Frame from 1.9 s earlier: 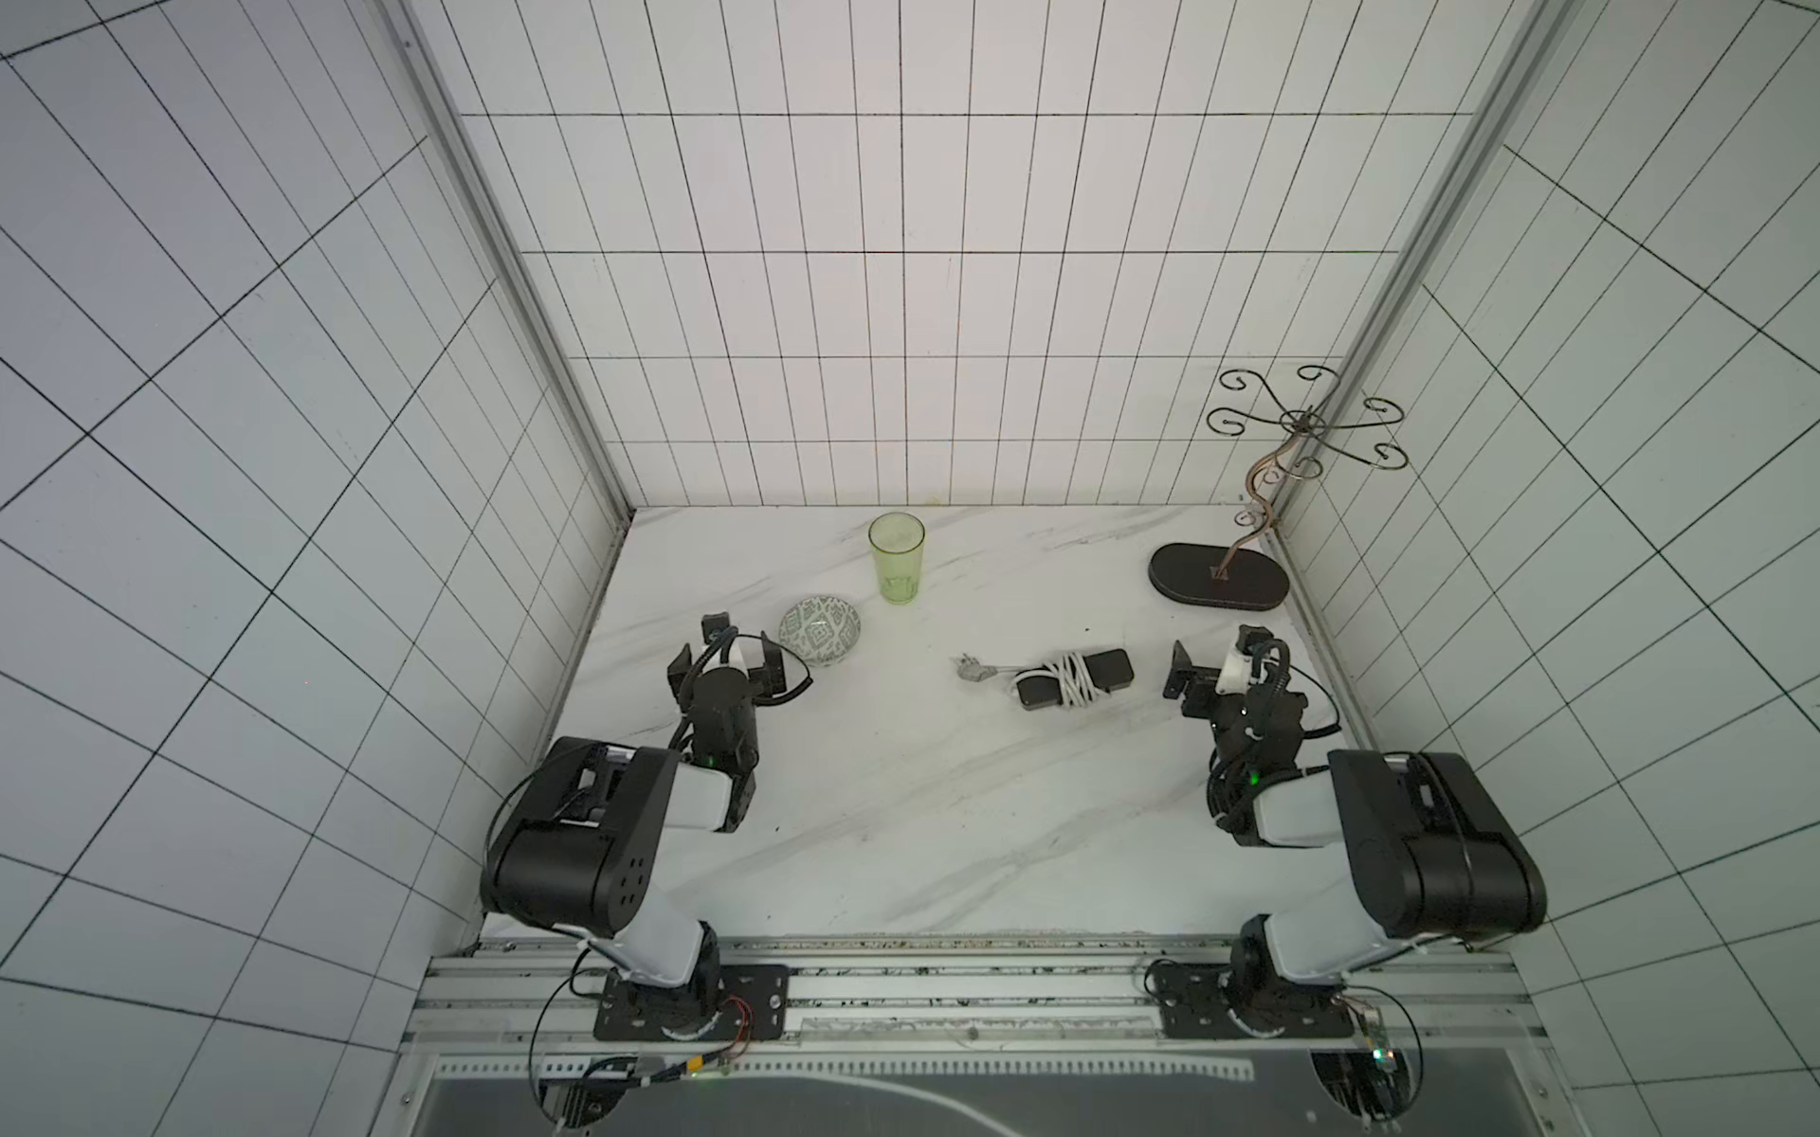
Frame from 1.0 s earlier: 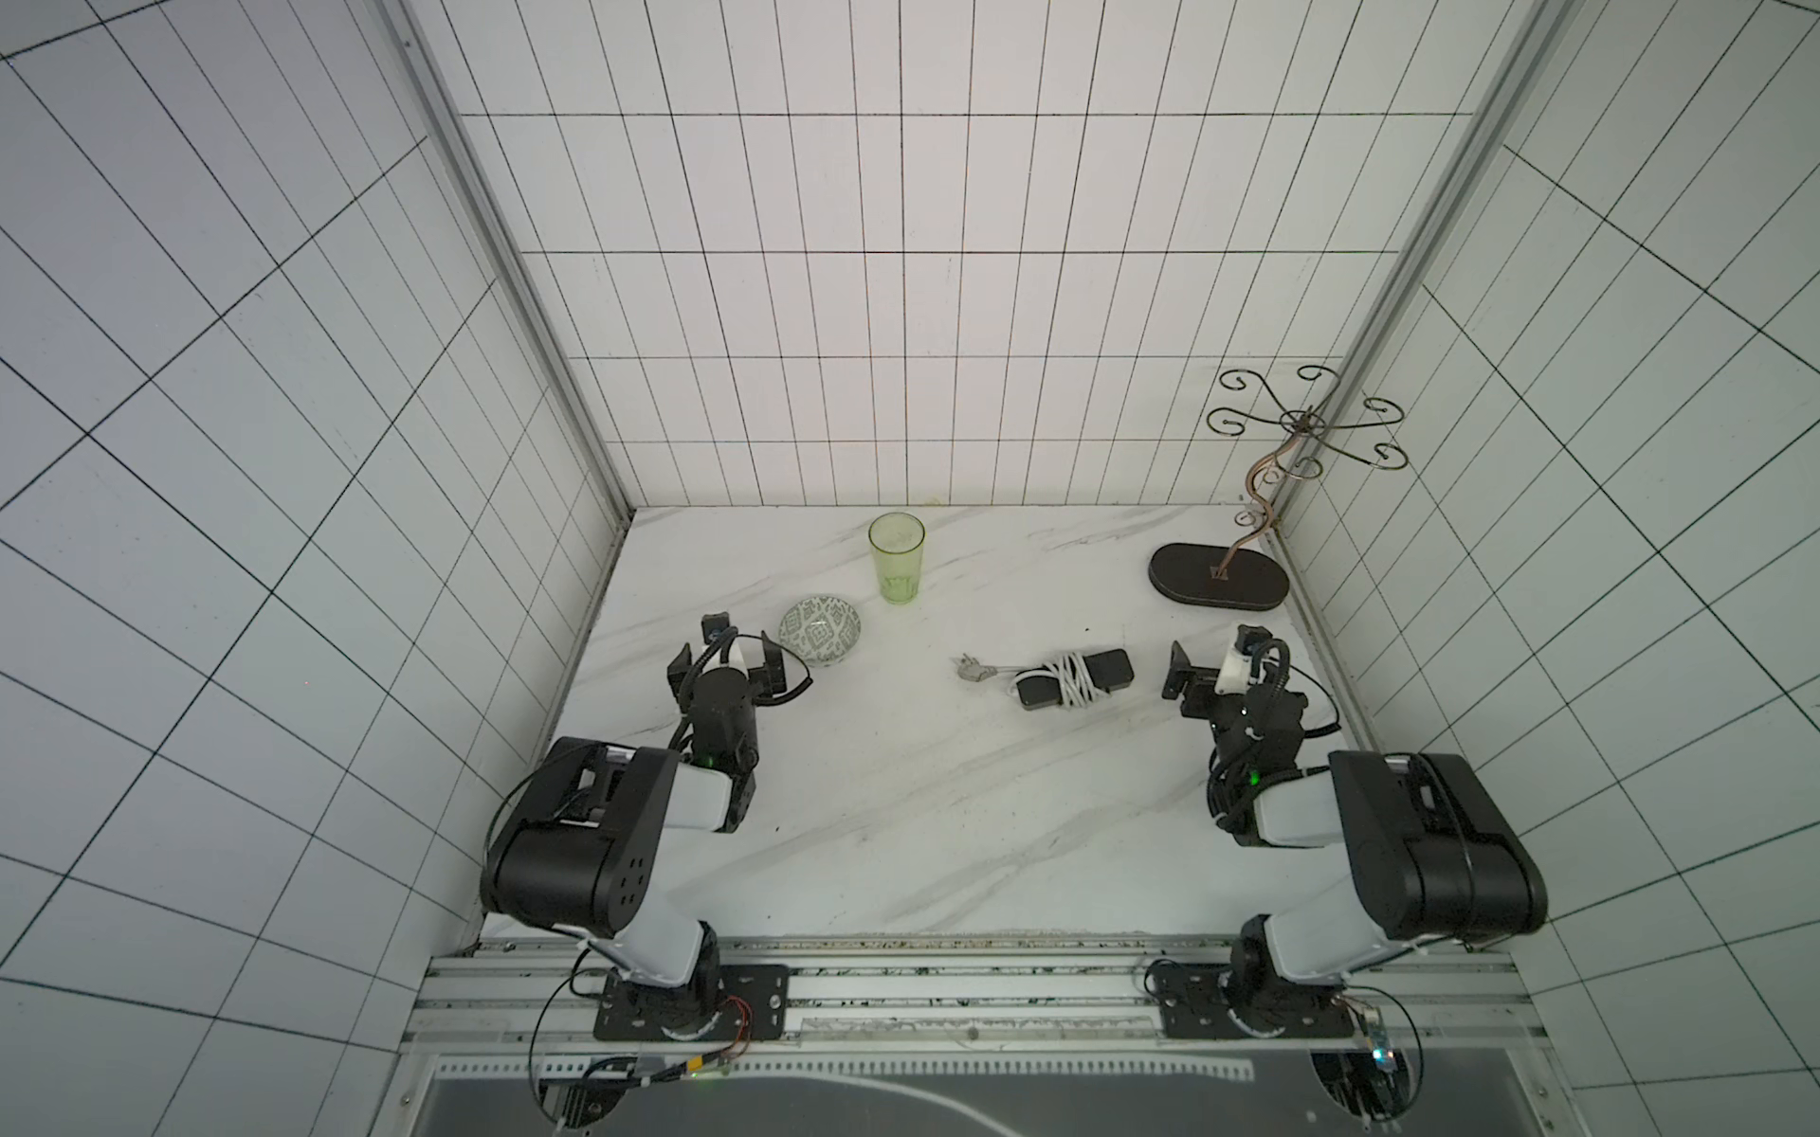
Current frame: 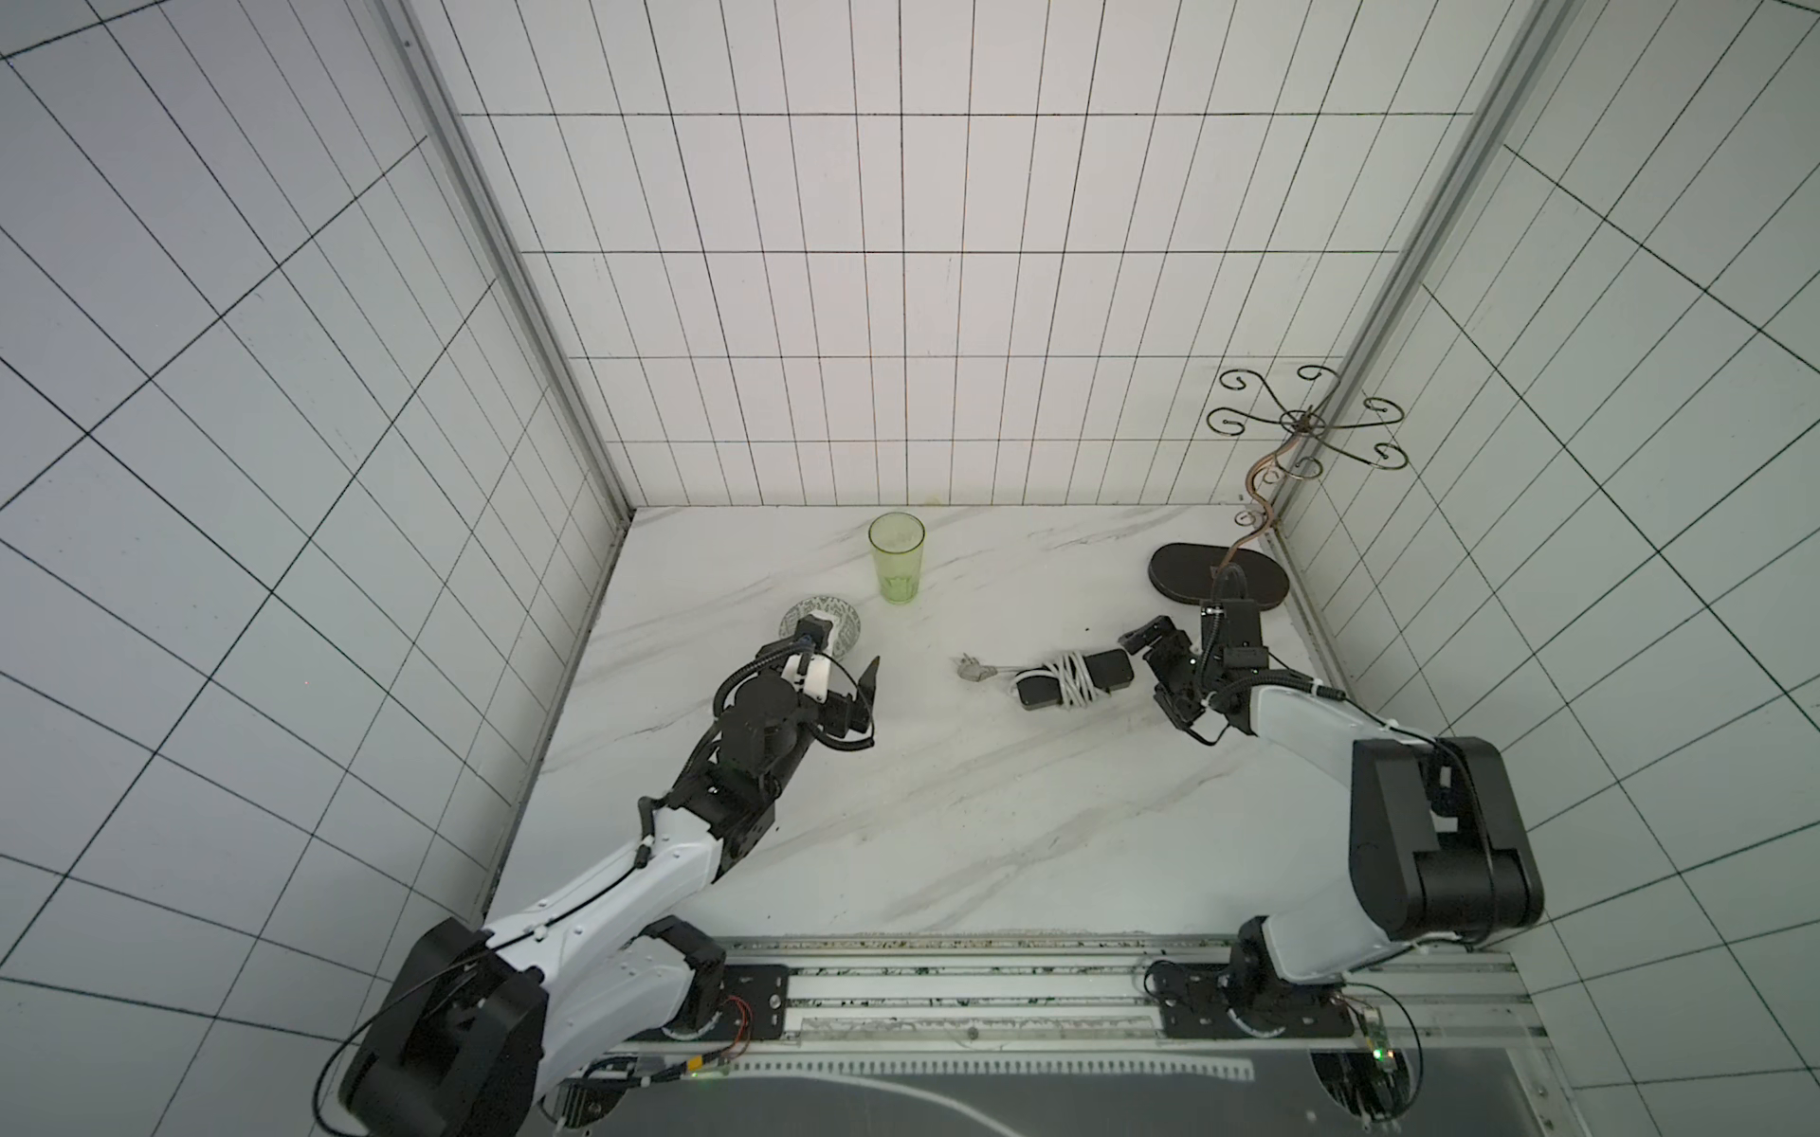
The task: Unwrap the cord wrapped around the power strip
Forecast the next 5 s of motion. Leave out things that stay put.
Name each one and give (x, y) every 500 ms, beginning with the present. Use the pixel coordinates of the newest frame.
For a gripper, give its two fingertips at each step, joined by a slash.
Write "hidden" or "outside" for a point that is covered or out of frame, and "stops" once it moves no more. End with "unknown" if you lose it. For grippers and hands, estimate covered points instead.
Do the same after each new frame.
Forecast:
black power strip: (1072, 679) (1072, 679) (1073, 677) (1075, 677) (1058, 645) (1044, 624) (1029, 612) (1014, 615) (1009, 605) (1007, 600) (1011, 586)
white cord with plug: (1046, 677) (1046, 677) (1046, 677) (1046, 677) (1032, 648) (1029, 655) (1024, 662) (1017, 667) (1009, 662) (1004, 659) (995, 648)
robot's left gripper: (805, 637)/(874, 660) (804, 649)/(874, 672) (802, 649)/(872, 673) (800, 646)/(871, 672) (825, 653)/(892, 687) (883, 624)/(944, 675) (950, 571)/(1004, 640) (970, 596)/(995, 653) (974, 585)/(987, 631) stops
robot's right gripper: (1122, 636)/(1150, 689) (1093, 631)/(1110, 684) (1099, 641)/(1114, 685) (1096, 642)/(1107, 674) (1086, 600)/(1093, 630) (1078, 564)/(1077, 592) (1061, 559)/(1062, 588) (1050, 564)/(1051, 598) (1041, 556)/(1043, 591) (1043, 554)/(1045, 588) (1043, 528)/(1051, 589)

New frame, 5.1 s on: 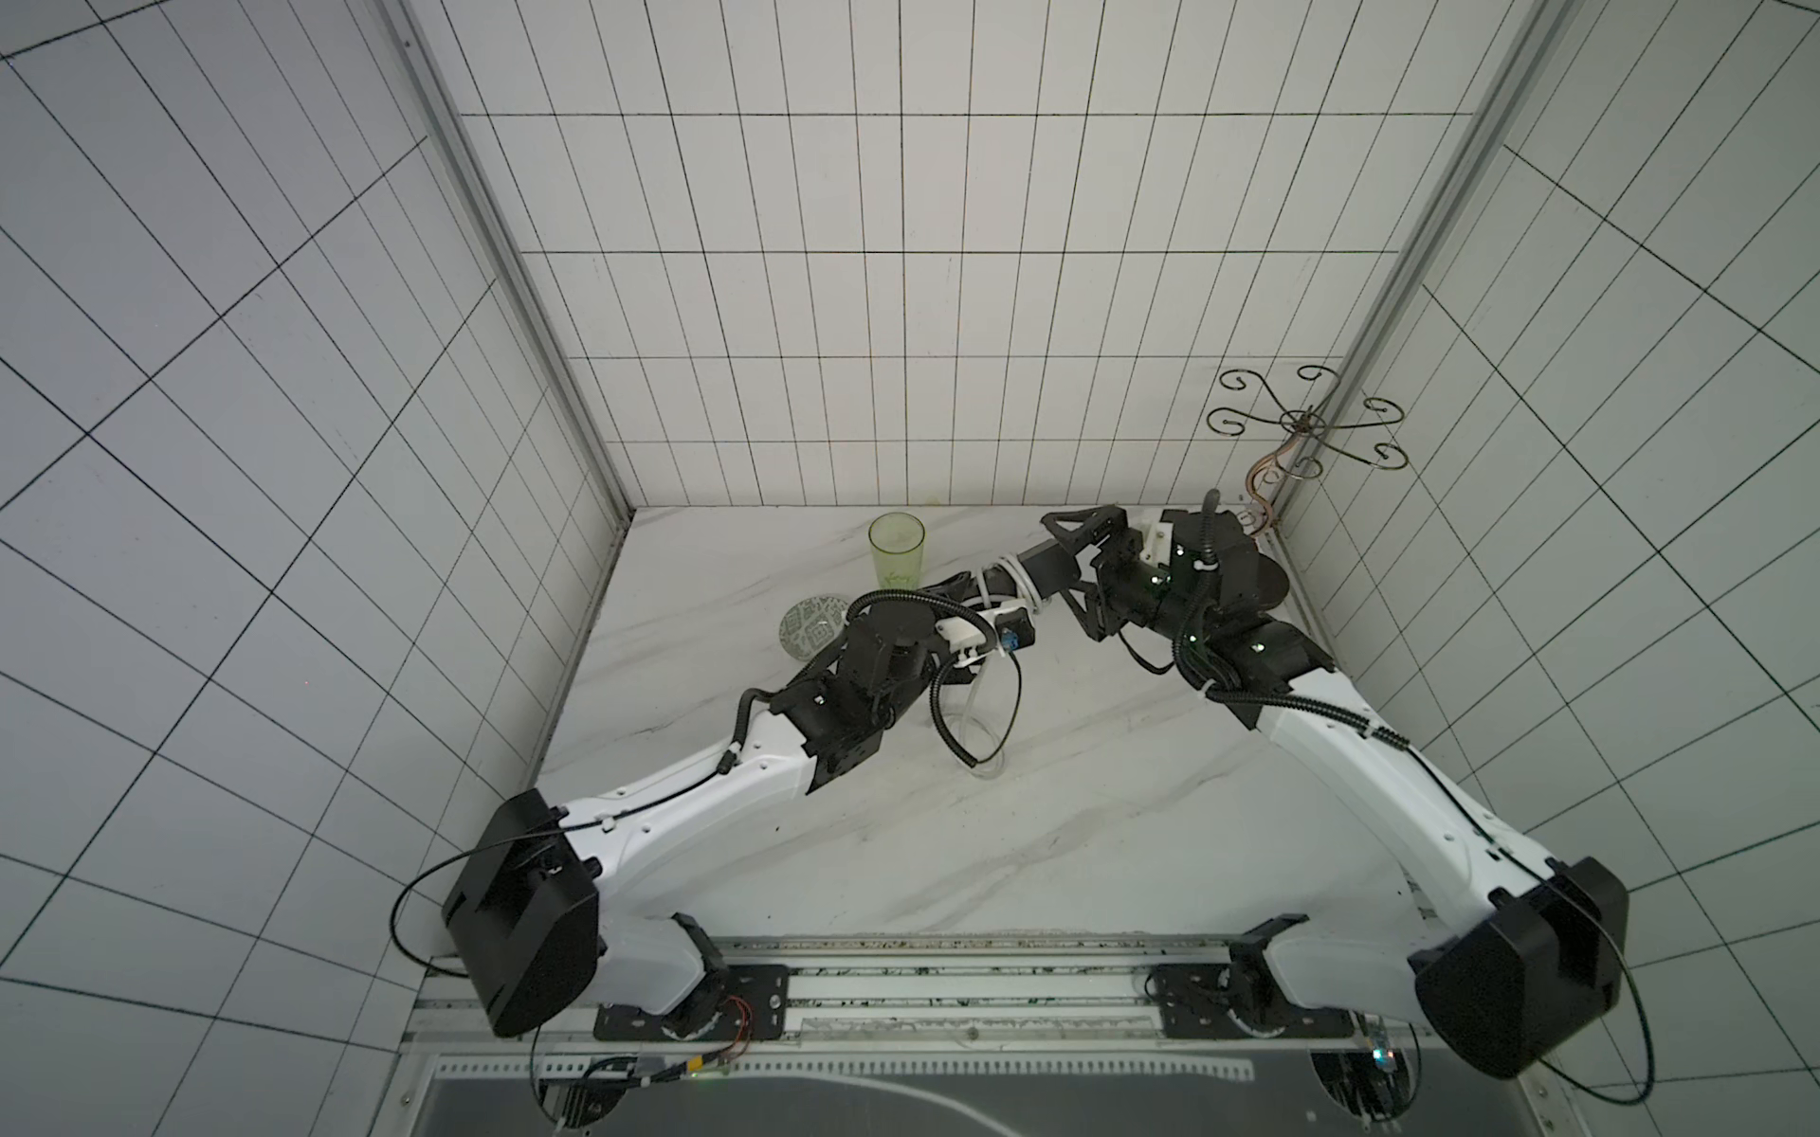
black power strip: (1012, 583) (975, 523) (974, 506) (973, 489) (955, 450) (942, 386) (947, 385) (949, 391) (952, 399) (944, 428) (951, 520)
white cord with plug: (992, 645) (967, 594) (966, 576) (964, 558) (951, 540) (947, 542) (947, 552) (947, 554) (947, 557) (947, 573) (994, 564)
robot's left gripper: (966, 577)/(982, 614) (932, 531)/(959, 565) (931, 519)/(961, 553) (930, 505)/(961, 538) (905, 469)/(939, 503) (902, 409)/(944, 442) (908, 412)/(949, 444) (909, 417)/(949, 451) (912, 429)/(950, 463) (906, 438)/(942, 473) (905, 549)/(925, 587)
robot's right gripper: (1052, 516)/(1061, 575) (1092, 550)/(1125, 550) (964, 662)/(989, 636) (946, 646)/(950, 643) (962, 615)/(963, 614) (984, 607)/(1026, 574) (959, 693)/(991, 644) (952, 667)/(988, 620) (924, 668)/(950, 627) (940, 646)/(942, 643) (1060, 461)/(1063, 459)

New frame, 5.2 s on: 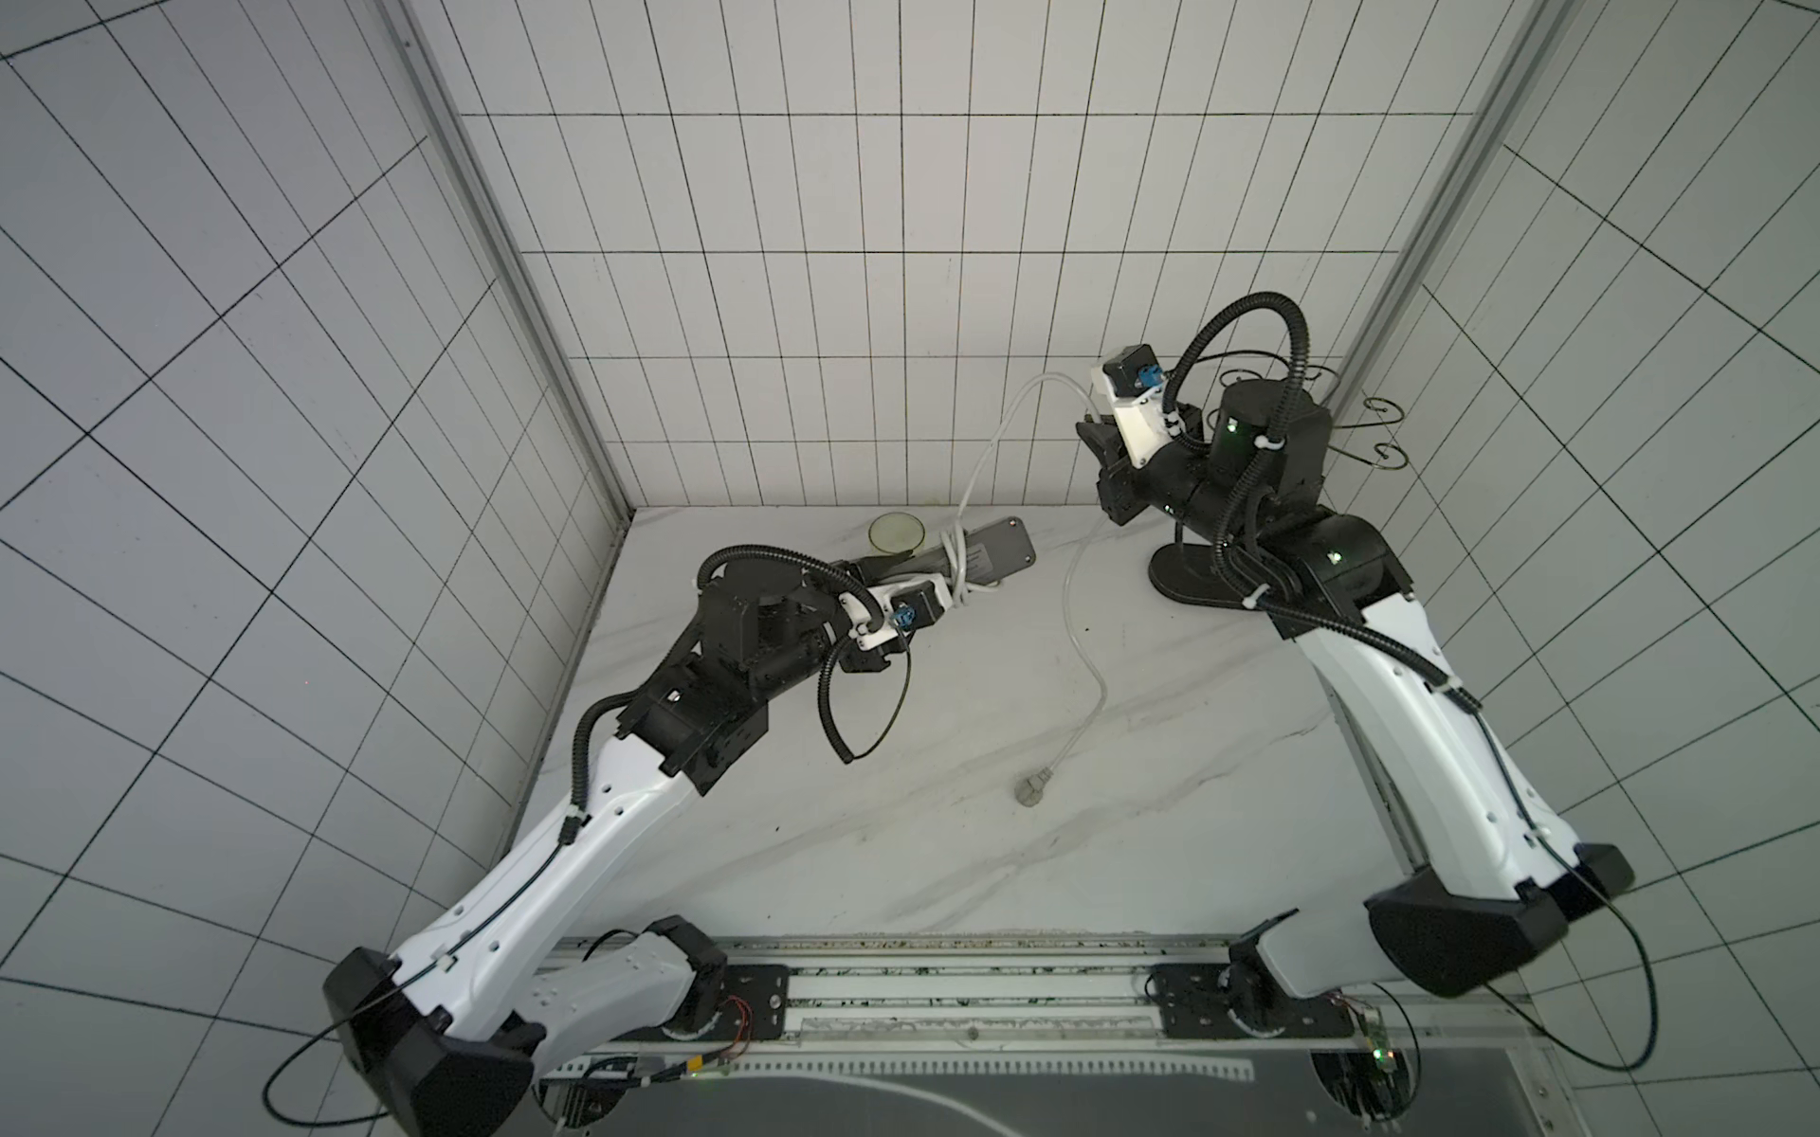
black power strip: (955, 563) (960, 511) (953, 473) (954, 475) (949, 490) (934, 527) (919, 594) (913, 551) (899, 507) (893, 508) (888, 517)
white cord with plug: (1018, 557) (1005, 596) (990, 595) (988, 601) (990, 613) (987, 620) (983, 620) (980, 634) (967, 625) (958, 626) (953, 631)
robot's left gripper: (909, 557)/(927, 601) (913, 497)/(939, 544) (906, 480)/(938, 518) (912, 493)/(943, 532) (913, 496)/(944, 534) (892, 551)/(918, 587) (876, 597)/(891, 638) (871, 557)/(899, 596) (857, 521)/(894, 555) (850, 536)/(888, 571) (852, 540)/(889, 576)
robot's right gripper: (1091, 424)/(1094, 422) (1058, 601)/(1079, 586) (1044, 613)/(1082, 571) (958, 604)/(981, 568) (959, 582)/(960, 579) (986, 550)/(988, 548) (1019, 506)/(1020, 505) (982, 606)/(992, 597) (983, 625)/(1012, 574) (926, 627)/(952, 585) (923, 627)/(928, 619)

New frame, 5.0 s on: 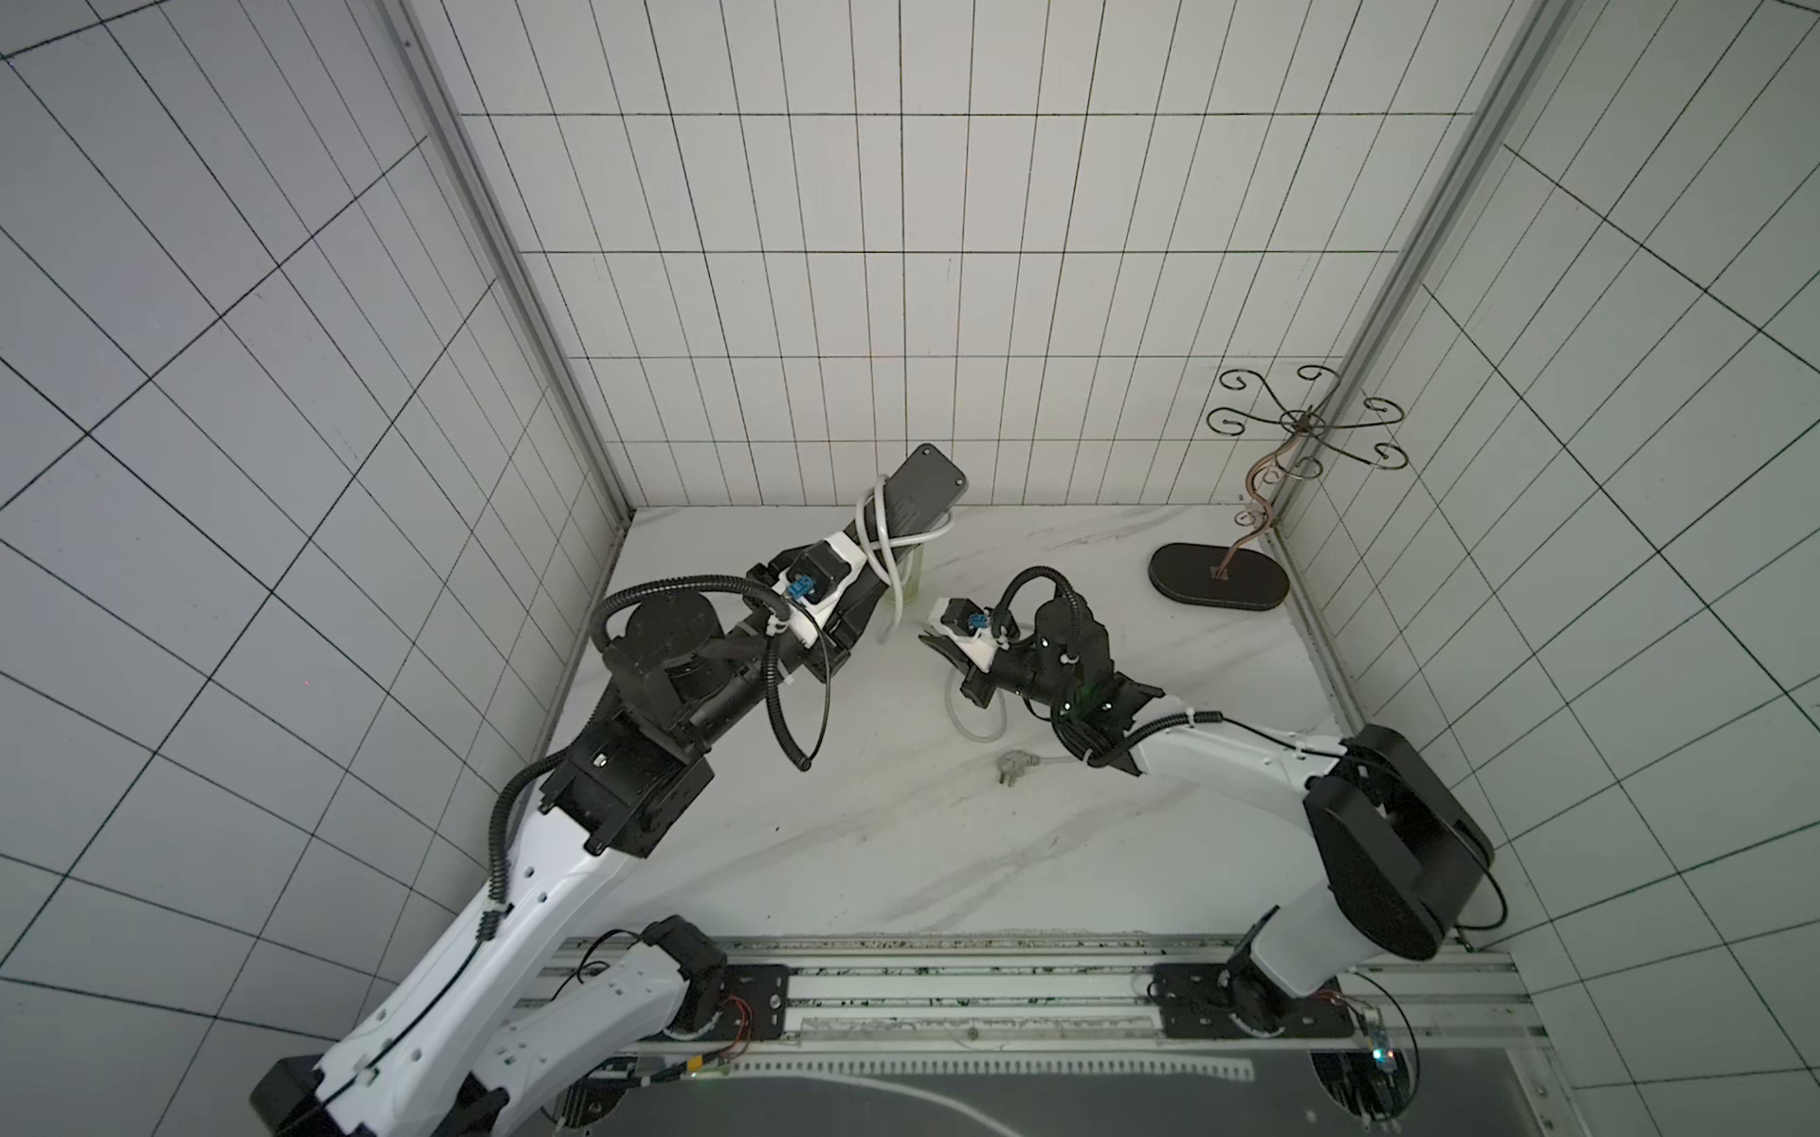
black power strip: (887, 517) (863, 540) (858, 604) (857, 598) (845, 543) (836, 526) (828, 528) (812, 524) (800, 517) (802, 517) (822, 518)
white cord with plug: (953, 631) (970, 613) (983, 612) (984, 654) (977, 684) (969, 691) (963, 694) (962, 696) (991, 697) (1066, 704) (1066, 702)
robot's left gripper: (852, 539)/(889, 576) (804, 544)/(841, 573) (824, 616)/(848, 655) (823, 605)/(851, 645) (807, 542)/(846, 570) (798, 541)/(839, 569) (799, 548)/(840, 578) (781, 539)/(825, 570) (759, 531)/(806, 563) (765, 535)/(810, 565) (787, 538)/(829, 569)
robot's right gripper: (924, 624)/(926, 621) (996, 604)/(998, 601) (1037, 416)/(1039, 413) (996, 562)/(1001, 556) (1030, 578)/(1072, 550) (999, 672)/(1030, 679) (945, 710)/(962, 736) (941, 673)/(956, 691) (1024, 669)/(1026, 669) (1092, 641)/(1123, 657) (1002, 633)/(1022, 612)

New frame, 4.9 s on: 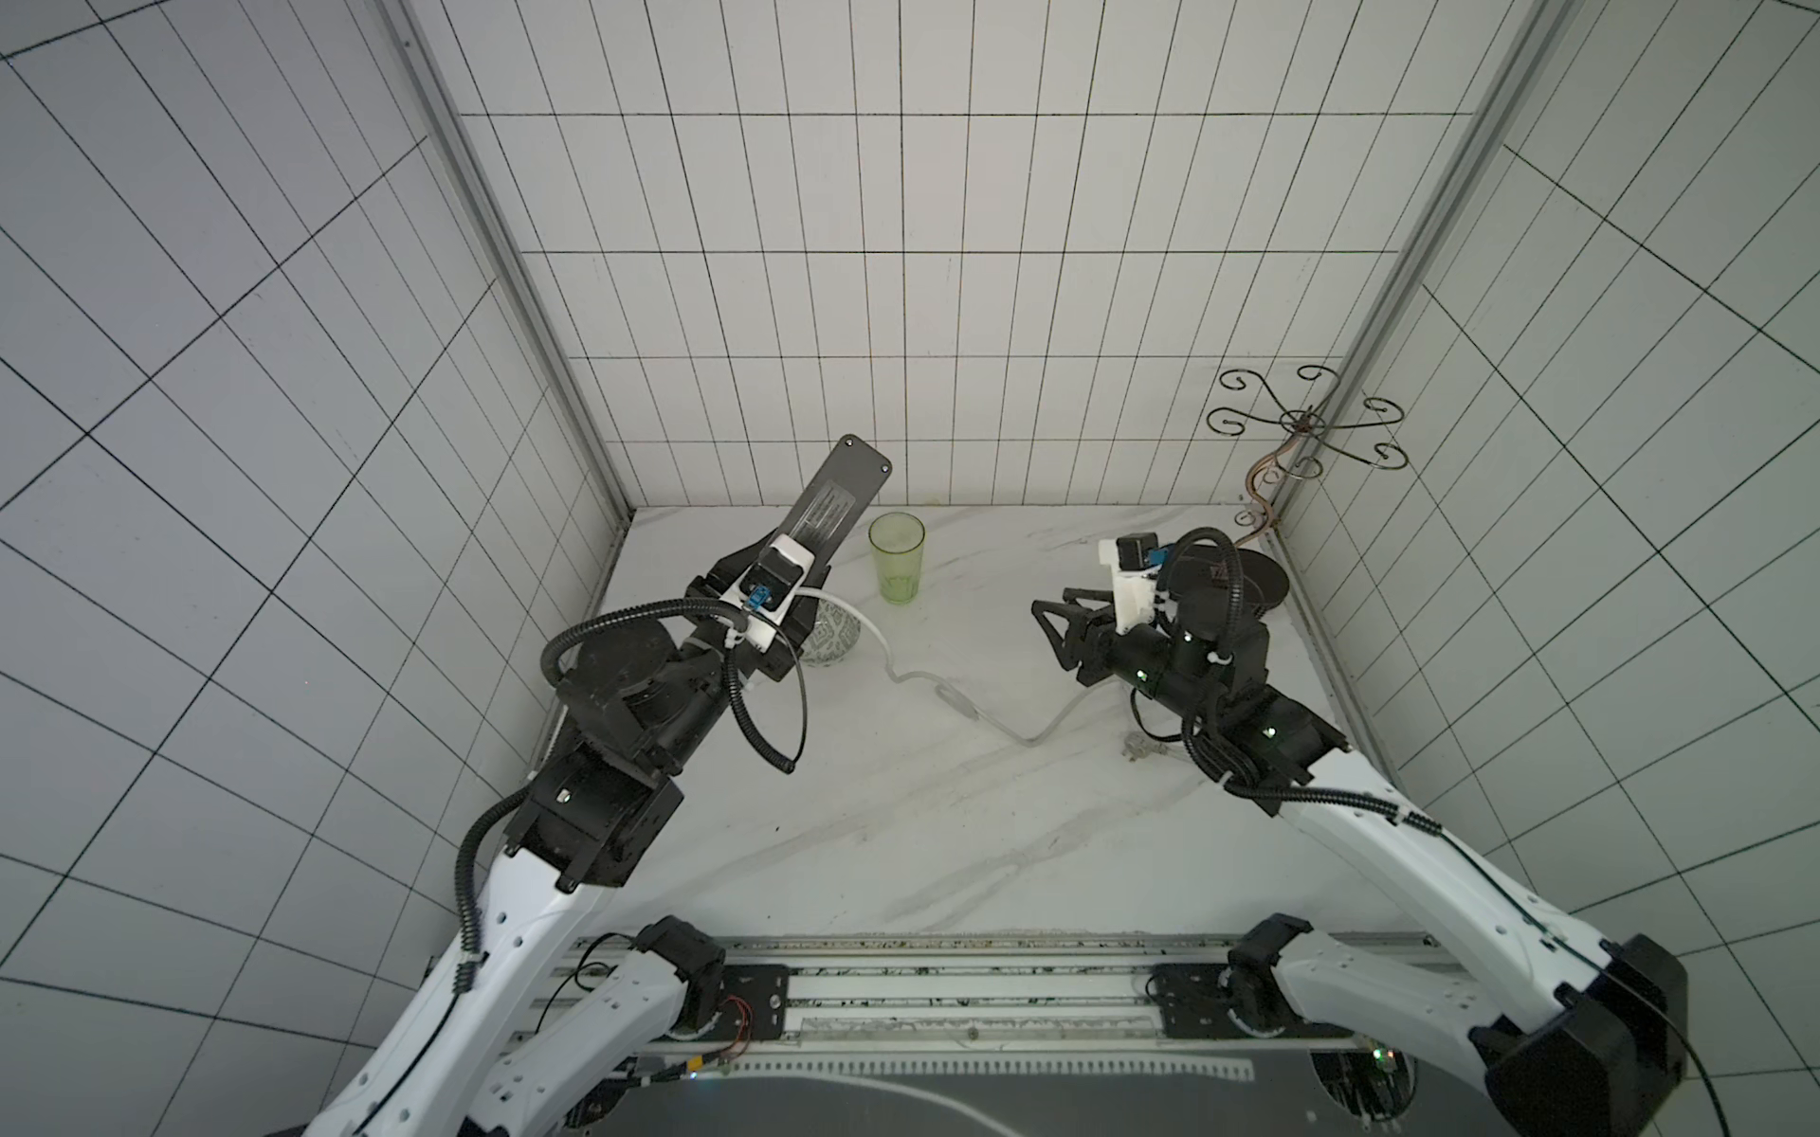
black power strip: (819, 517) (832, 520) (838, 522) (847, 538) (876, 613) (909, 657) (910, 621) (926, 617) (949, 621) (972, 624) (991, 613)
white cord with plug: (1066, 702) (1066, 702) (1066, 696) (1068, 683) (1079, 661) (1095, 691) (1095, 692) (1096, 699) (1101, 695) stops
robot's left gripper: (782, 536)/(824, 567) (794, 539)/(835, 572) (799, 541)/(839, 574) (808, 547)/(845, 579) (836, 625)/(855, 667) (880, 652)/(900, 697) (889, 635)/(914, 668) (901, 632)/(926, 662) (876, 614)/(928, 667) (820, 558)/(884, 620) (905, 581)/(940, 611)
robot's right gripper: (1033, 602)/(1060, 591) (950, 679)/(961, 641) (886, 696)/(893, 674) (900, 669)/(901, 668) (977, 513)/(979, 512) (978, 547)/(1006, 528) (1039, 533)/(1052, 535) (953, 559)/(966, 576) (945, 578)/(953, 587) (983, 578)/(999, 582) (1004, 565)/(1020, 566)

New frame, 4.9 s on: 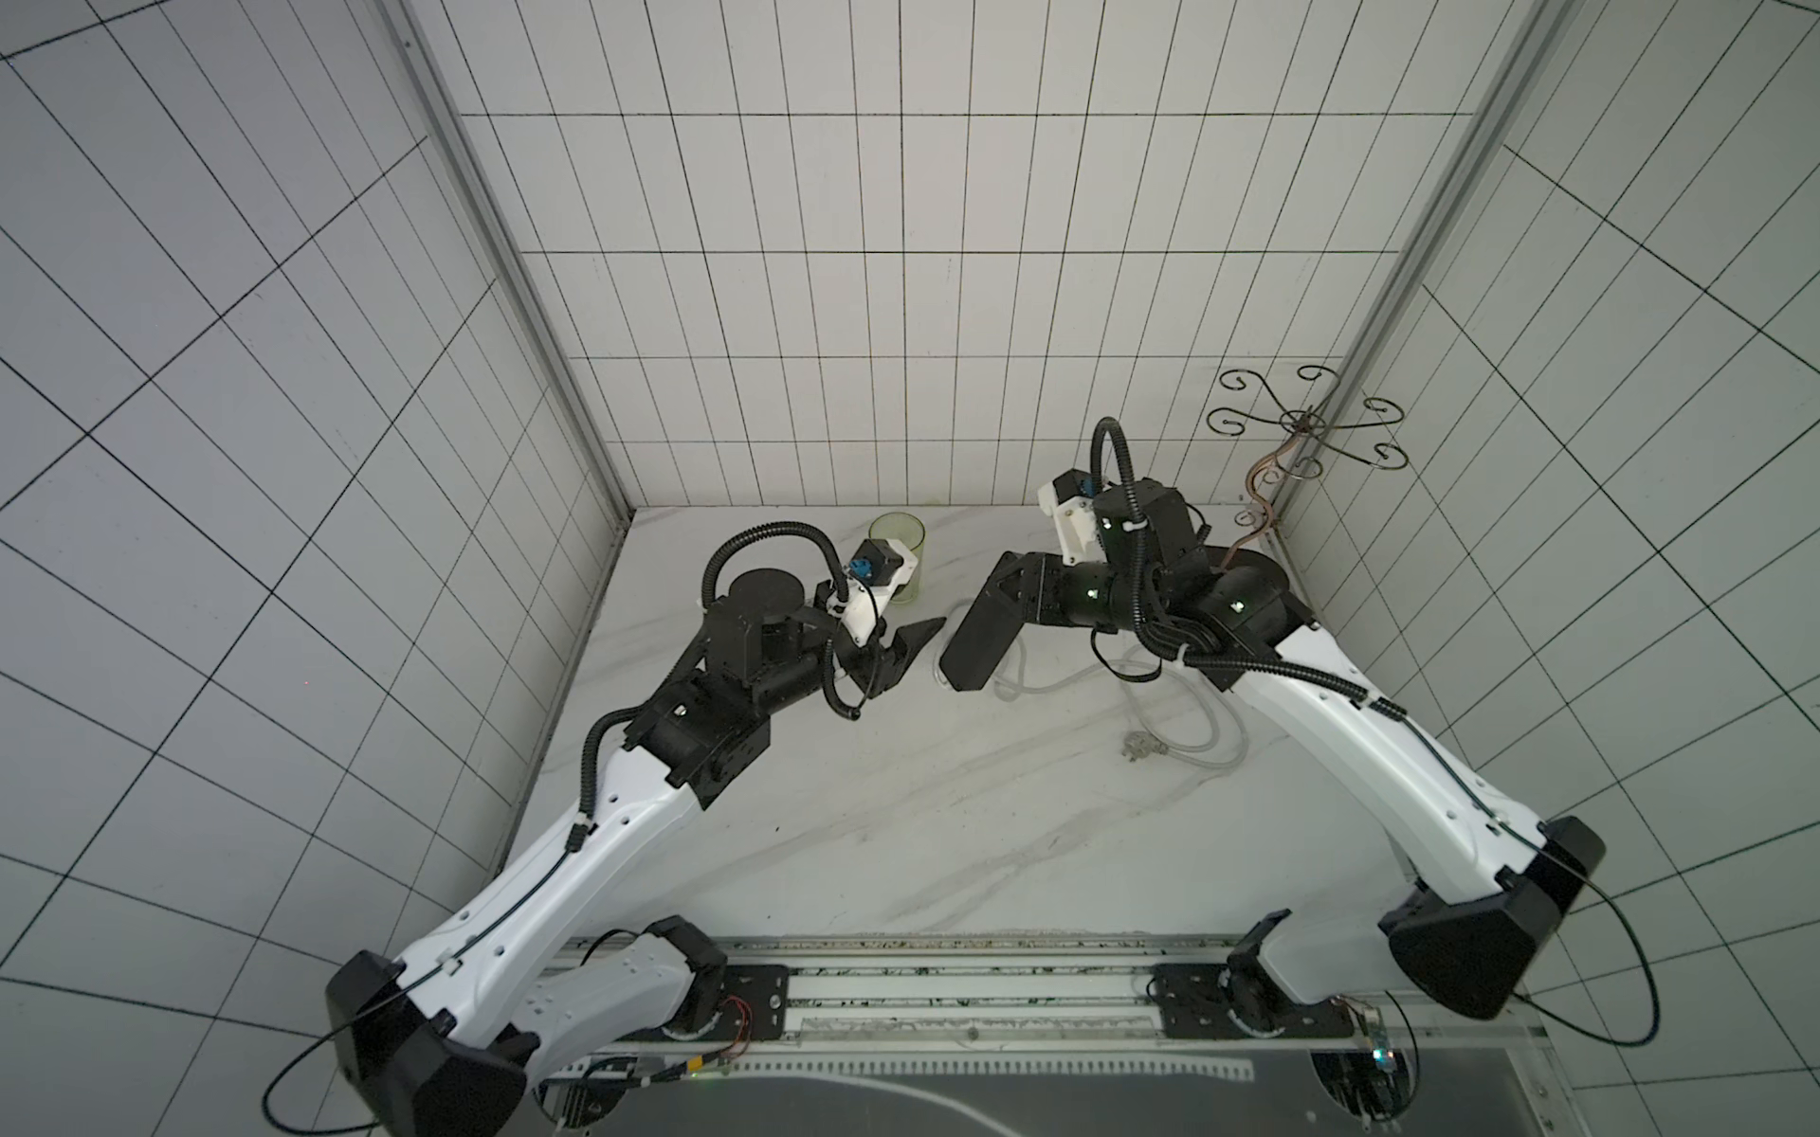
black power strip: (990, 620) (998, 588) (995, 594) (993, 607) (992, 613) (992, 617) (987, 622) (965, 636) (952, 627) (941, 612) (907, 586)
robot's left gripper: (910, 586)/(944, 622) (933, 638)/(952, 640) (925, 652)/(940, 646) (892, 653)/(915, 642) (907, 631)/(943, 621) (910, 661)/(937, 649) (863, 604)/(907, 620) (930, 621)/(976, 688) (929, 620)/(966, 664) (926, 620)/(955, 651) (914, 606)/(940, 641)
robot's right gripper: (990, 576)/(1007, 578) (1008, 545)/(1024, 545) (999, 552)/(1016, 551) (994, 570)/(1010, 563) (983, 581)/(998, 572) (987, 579)/(1003, 567) (985, 578)/(1004, 571) (962, 586)/(980, 582) (955, 578)/(971, 572) (935, 579)/(976, 554) (996, 608)/(1003, 540)

